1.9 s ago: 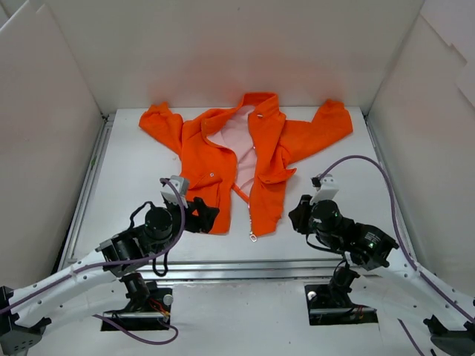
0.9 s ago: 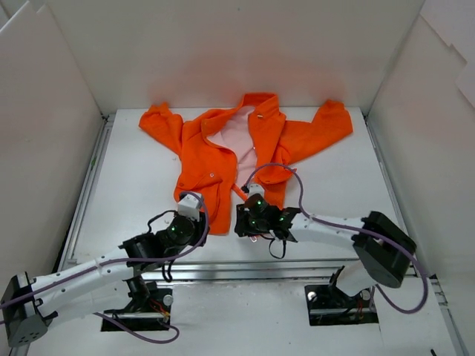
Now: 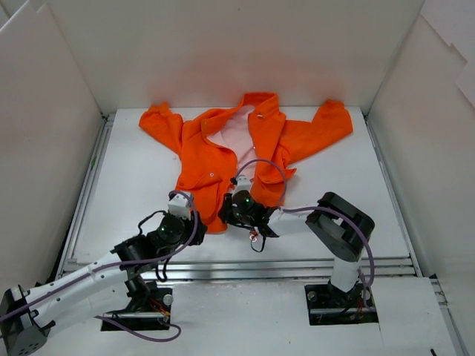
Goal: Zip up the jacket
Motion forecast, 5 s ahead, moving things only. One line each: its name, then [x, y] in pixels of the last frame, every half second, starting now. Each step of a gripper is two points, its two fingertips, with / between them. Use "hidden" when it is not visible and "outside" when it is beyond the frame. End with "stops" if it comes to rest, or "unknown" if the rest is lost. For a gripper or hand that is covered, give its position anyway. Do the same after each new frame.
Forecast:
robot's left gripper: [197, 224]/[205, 225] [205, 225]/[216, 228] [223, 214]/[232, 218] [226, 217]/[232, 220] [228, 215]/[235, 218] [231, 215]/[231, 215] [224, 210]/[224, 210] [225, 202]/[225, 202] [222, 203]/[223, 203] stops
robot's right gripper: [220, 213]/[223, 213] [226, 214]/[227, 214] [228, 211]/[228, 211] [227, 211]/[228, 211] [226, 208]/[227, 208] [225, 207]/[226, 207] [228, 197]/[241, 197] [261, 220]/[261, 220] [260, 229]/[267, 229] [256, 232]/[267, 231] [257, 229]/[260, 229]

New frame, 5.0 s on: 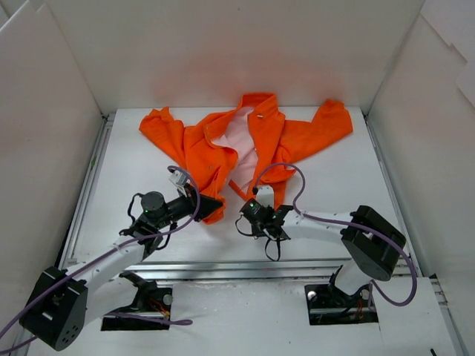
robot's left gripper: [221, 201]/[221, 201] [221, 202]/[221, 202] [228, 191]/[228, 191] [221, 193]/[222, 193] [219, 193]/[219, 193] [222, 195]/[222, 195] [222, 194]/[222, 194] [225, 195]/[225, 195] [226, 195]/[226, 195] [227, 194]/[227, 194] [231, 198]/[231, 198]
robot's right gripper: [257, 229]/[260, 229] [256, 228]/[258, 228] [255, 200]/[256, 200] [251, 191]/[252, 191] [243, 195]/[244, 195] [240, 197]/[240, 197] [238, 199]/[239, 199] [238, 199]/[239, 199] [237, 198]/[238, 198] [240, 197]/[241, 197] [238, 202]/[239, 202]

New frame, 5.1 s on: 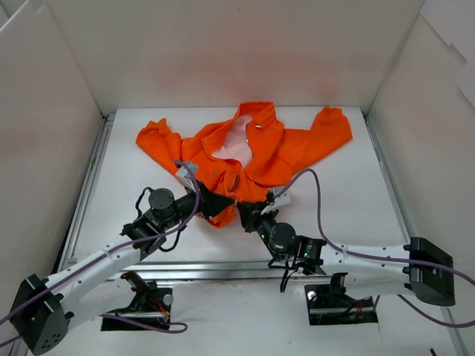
orange jacket: [241, 158] [241, 163] [241, 164] [240, 164] [240, 165] [240, 167] [240, 168] [240, 170] [239, 175] [238, 181] [238, 182]
robot's left gripper: [232, 199]/[232, 199] [229, 203]/[229, 203] [232, 209]/[232, 209] [230, 209]/[230, 209] [225, 209]/[225, 209] [232, 213]/[232, 213] [230, 213]/[230, 213] [232, 219]/[232, 219] [235, 233]/[235, 233] [234, 242]/[234, 242] [233, 243]/[233, 243]
robot's right gripper: [238, 203]/[239, 203] [240, 201]/[241, 201] [236, 201]/[237, 201] [232, 194]/[233, 194] [229, 197]/[229, 197] [235, 194]/[236, 194] [232, 195]/[233, 195] [237, 214]/[251, 215] [254, 228]/[256, 227] [251, 249]/[261, 236] [245, 254]/[256, 239]

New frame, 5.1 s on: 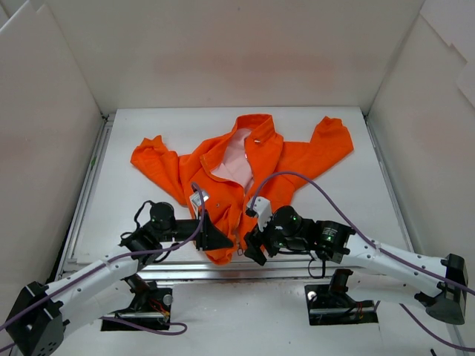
robot's right gripper: [245, 253]/[255, 238] [246, 245]/[247, 243] [244, 241]/[244, 241] [238, 241]/[238, 241] [242, 254]/[254, 242] [240, 256]/[245, 251] [234, 256]/[240, 250] [232, 256]/[238, 251] [235, 257]/[239, 253] [234, 257]/[236, 255] [233, 257]/[234, 256]

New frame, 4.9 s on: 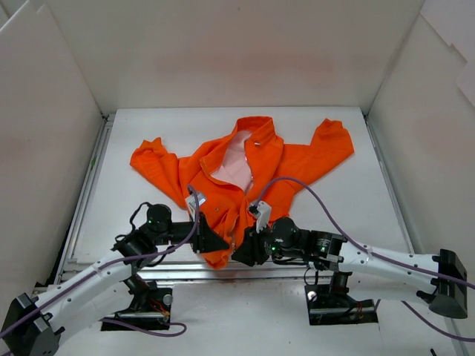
orange jacket: [237, 185] [237, 185] [237, 186] [237, 186] [237, 185] [238, 185] [238, 183] [239, 186] [247, 171] [258, 156] [258, 156]
robot's left gripper: [229, 245]/[229, 245] [231, 247]/[231, 247] [229, 249]/[229, 249] [224, 243]/[224, 243] [218, 234]/[218, 234] [216, 230]/[216, 230] [212, 243]/[220, 248] [169, 216]/[174, 213] [211, 151]/[213, 150] [180, 187]/[191, 181] [198, 216]/[207, 211]
robot's right gripper: [232, 257]/[234, 255] [236, 256]/[236, 256] [229, 256]/[229, 256] [220, 241]/[220, 241] [215, 224]/[215, 224] [219, 214]/[219, 215] [252, 209]/[252, 209] [252, 223]/[252, 223] [234, 216]/[235, 216] [223, 207]/[223, 207] [224, 206]/[224, 207]

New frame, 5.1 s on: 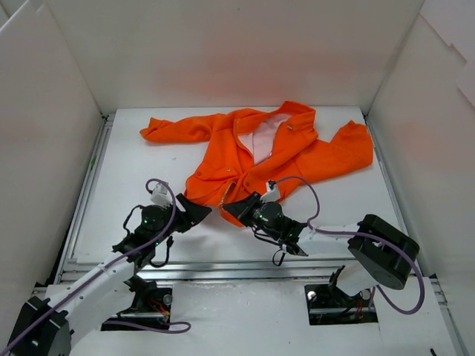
orange jacket: [258, 156] [259, 156] [259, 156] [259, 157] [257, 162] [254, 170] [249, 183] [248, 187] [248, 188] [247, 192] [248, 193]
robot's left gripper: [200, 214]/[209, 208] [212, 203]/[219, 199] [218, 202]/[219, 201] [219, 206]/[219, 206] [212, 213]/[212, 213] [200, 214]/[200, 214] [174, 214]/[174, 214] [179, 215]/[179, 215] [167, 219]/[168, 219] [162, 187]/[175, 185] [247, 182]/[260, 188]
robot's right gripper: [224, 206]/[224, 207] [226, 208]/[226, 208] [227, 210]/[227, 210] [229, 202]/[229, 202] [239, 189]/[239, 189] [285, 148]/[285, 148] [339, 101]/[339, 101] [320, 126]/[321, 126] [281, 164]/[281, 164] [280, 173]/[290, 175] [288, 194]/[290, 195]

